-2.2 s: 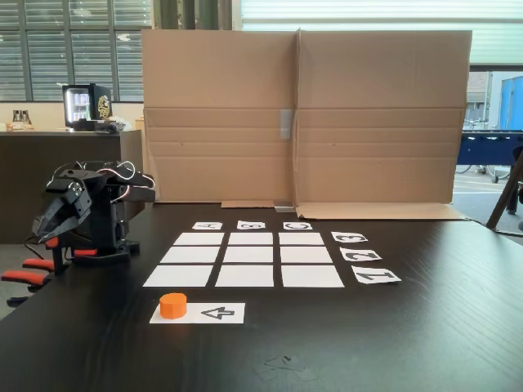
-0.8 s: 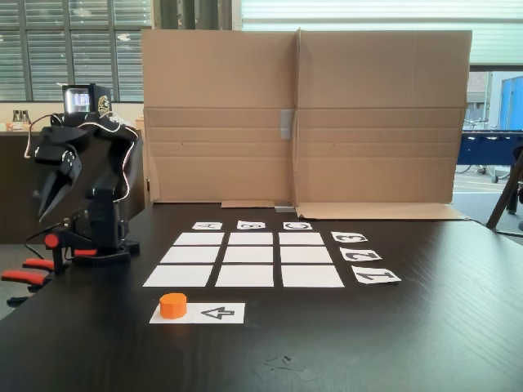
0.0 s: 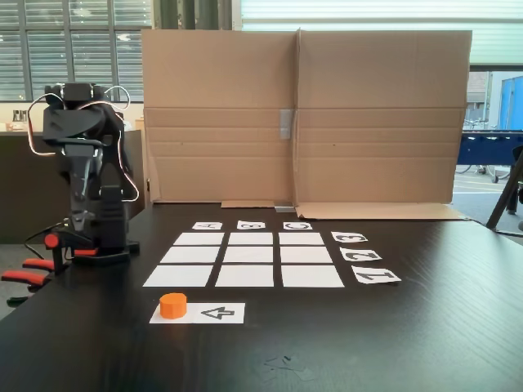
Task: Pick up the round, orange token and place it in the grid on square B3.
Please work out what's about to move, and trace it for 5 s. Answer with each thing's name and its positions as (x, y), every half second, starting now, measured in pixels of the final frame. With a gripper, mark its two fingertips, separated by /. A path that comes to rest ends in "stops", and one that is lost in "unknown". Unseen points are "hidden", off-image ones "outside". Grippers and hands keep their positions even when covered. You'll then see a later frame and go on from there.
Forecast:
round orange token: (173, 305) (173, 305) (173, 305) (173, 305) (173, 305) (173, 305) (173, 306) (171, 306) (182, 269) (195, 221) (219, 185)
black robot gripper: (78, 230)/(78, 228) (126, 252)/(130, 250) (153, 265)/(170, 261) (163, 279)/(188, 280) (173, 289)/(200, 292) (173, 296)/(198, 302) (167, 300)/(184, 308) (167, 303)/(176, 312) (175, 268)/(187, 272) (185, 224)/(204, 221) (210, 191)/(230, 181)

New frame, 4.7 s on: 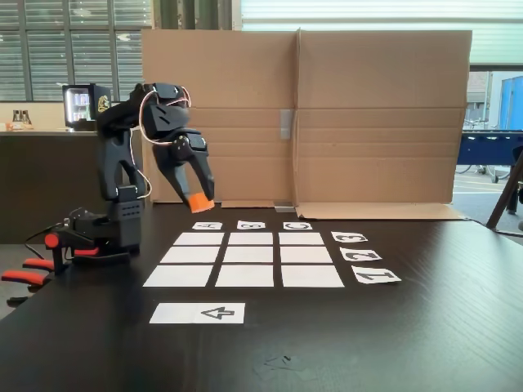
round orange token: (200, 203) (232, 173) (239, 185) (242, 201) (244, 216) (247, 232) stops
black robot gripper: (190, 206)/(211, 200) (224, 180)/(243, 169) (232, 190)/(249, 181) (234, 205)/(252, 198) (236, 220)/(255, 214) (239, 234)/(257, 230) (238, 228)/(257, 206) (238, 221)/(257, 181) (154, 219)/(165, 193) (57, 227)/(57, 223) (36, 241)/(34, 238)

